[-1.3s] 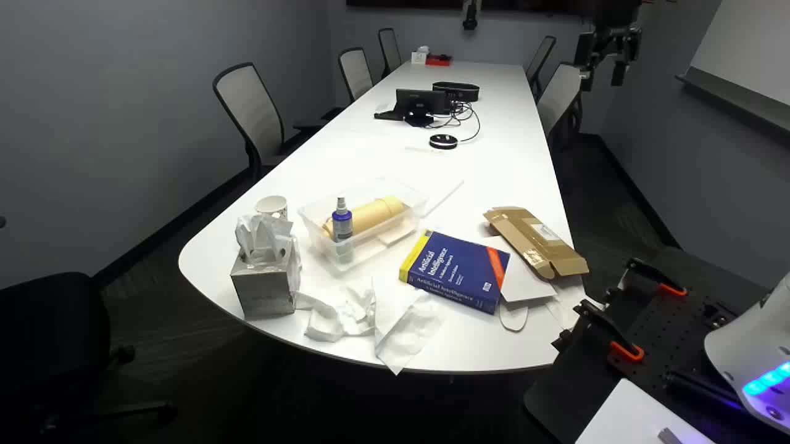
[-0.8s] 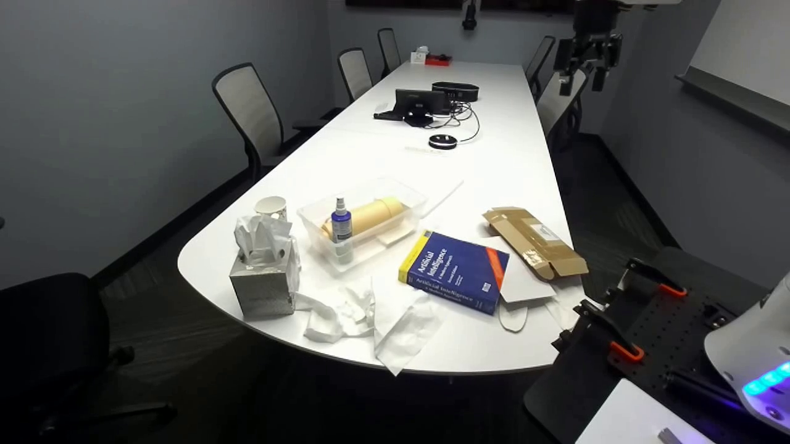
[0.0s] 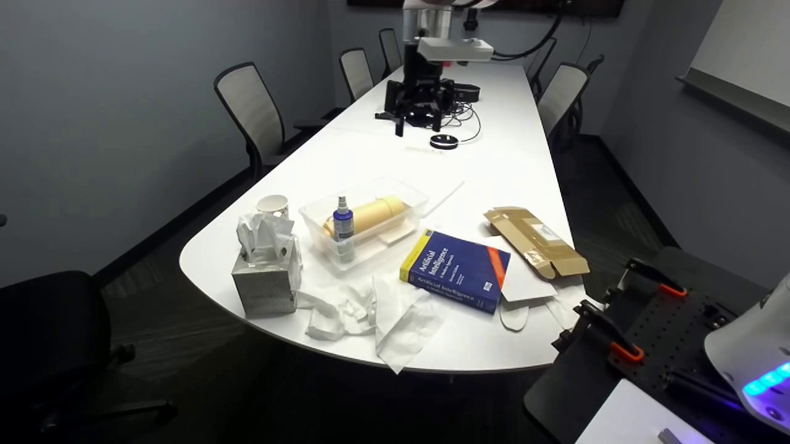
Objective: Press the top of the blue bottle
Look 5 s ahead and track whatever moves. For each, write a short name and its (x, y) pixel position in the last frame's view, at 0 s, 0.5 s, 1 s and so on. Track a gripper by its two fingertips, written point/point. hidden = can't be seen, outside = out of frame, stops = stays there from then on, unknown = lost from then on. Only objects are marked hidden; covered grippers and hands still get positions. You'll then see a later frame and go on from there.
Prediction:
gripper: (434, 130)/(401, 135) (371, 162)/(337, 170) (367, 176)/(336, 185) (357, 179)/(336, 185) (350, 191)/(348, 192) (347, 193)/(346, 193) stops

